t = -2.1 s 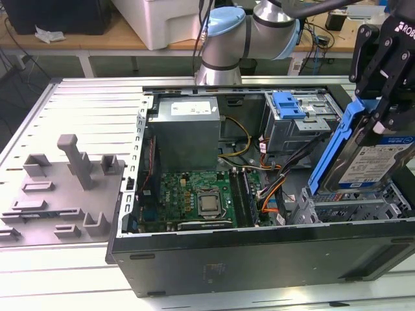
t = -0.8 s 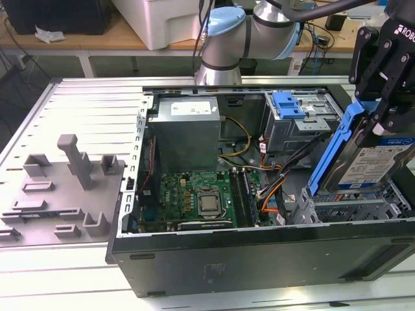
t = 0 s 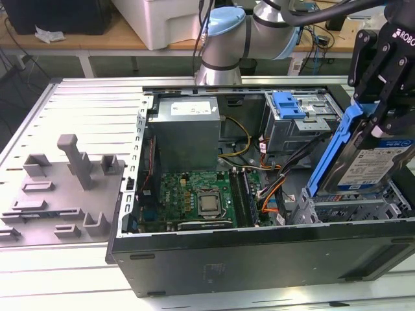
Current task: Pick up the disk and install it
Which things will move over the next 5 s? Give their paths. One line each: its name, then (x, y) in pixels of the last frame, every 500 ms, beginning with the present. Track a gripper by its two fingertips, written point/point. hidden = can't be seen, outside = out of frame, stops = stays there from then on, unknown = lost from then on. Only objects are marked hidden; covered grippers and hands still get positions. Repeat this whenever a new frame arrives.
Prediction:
hard disk in blue caddy: (366, 153) (366, 154) (365, 155) (365, 156) (364, 156) (364, 157) (363, 158) (363, 159) stops
gripper: (353, 127)/(364, 143) (352, 128)/(363, 144) (352, 130)/(362, 146) (351, 131)/(362, 146) (351, 132)/(361, 147) (350, 132)/(361, 148) (350, 133)/(360, 149) (349, 134)/(360, 150) (349, 136)/(359, 151) stops

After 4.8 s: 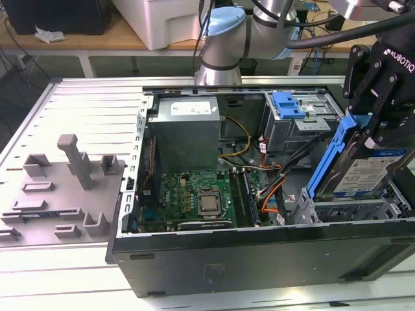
hard disk in blue caddy: (362, 161) (361, 163) (360, 164) (360, 165) (359, 166) (358, 167) (358, 167) (358, 168) (355, 173) (343, 197) (334, 216)
gripper: (348, 137)/(358, 153) (347, 139)/(357, 154) (346, 139)/(357, 155) (346, 140)/(356, 156) (345, 141)/(355, 157) (344, 144)/(354, 160) (343, 145)/(353, 161) (343, 146)/(353, 161) (343, 146)/(353, 162) (343, 146)/(353, 162) (341, 142)/(356, 165)

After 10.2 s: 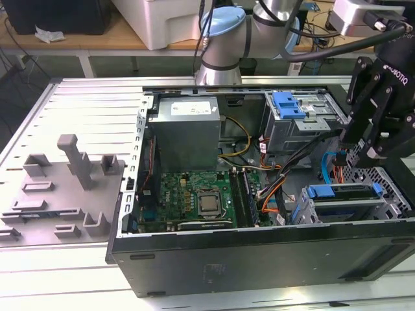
gripper: (350, 141)/(362, 163) (354, 142)/(365, 164) (357, 142)/(368, 164) (359, 143)/(368, 164) (361, 146)/(367, 163) (362, 148)/(366, 161) (364, 148)/(368, 161) (366, 150)/(370, 163) (365, 149)/(369, 162) (364, 148)/(368, 160) (361, 142)/(366, 151)

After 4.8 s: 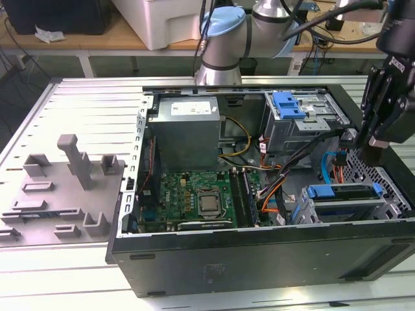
gripper: (363, 145)/(367, 156) (361, 137)/(365, 146) (360, 130)/(364, 138) (357, 123)/(361, 130) (354, 122)/(357, 129) (348, 120)/(351, 126) (346, 120)/(349, 126) (346, 124)/(348, 129) (344, 126)/(347, 132) (344, 129)/(347, 134) (343, 131)/(346, 137)

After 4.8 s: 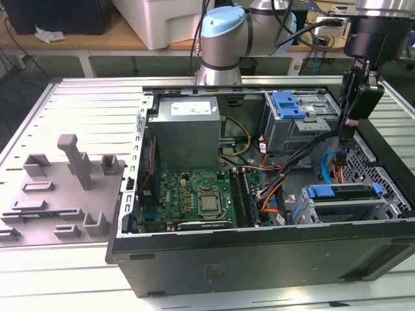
gripper: (343, 130)/(346, 136) (342, 132)/(345, 138) (342, 133)/(344, 139) (342, 135)/(344, 141) (342, 135)/(345, 141) (344, 136)/(347, 142) (344, 136)/(347, 142) (346, 137)/(350, 143) (344, 138)/(347, 144) (343, 137)/(347, 142) (343, 136)/(348, 141)

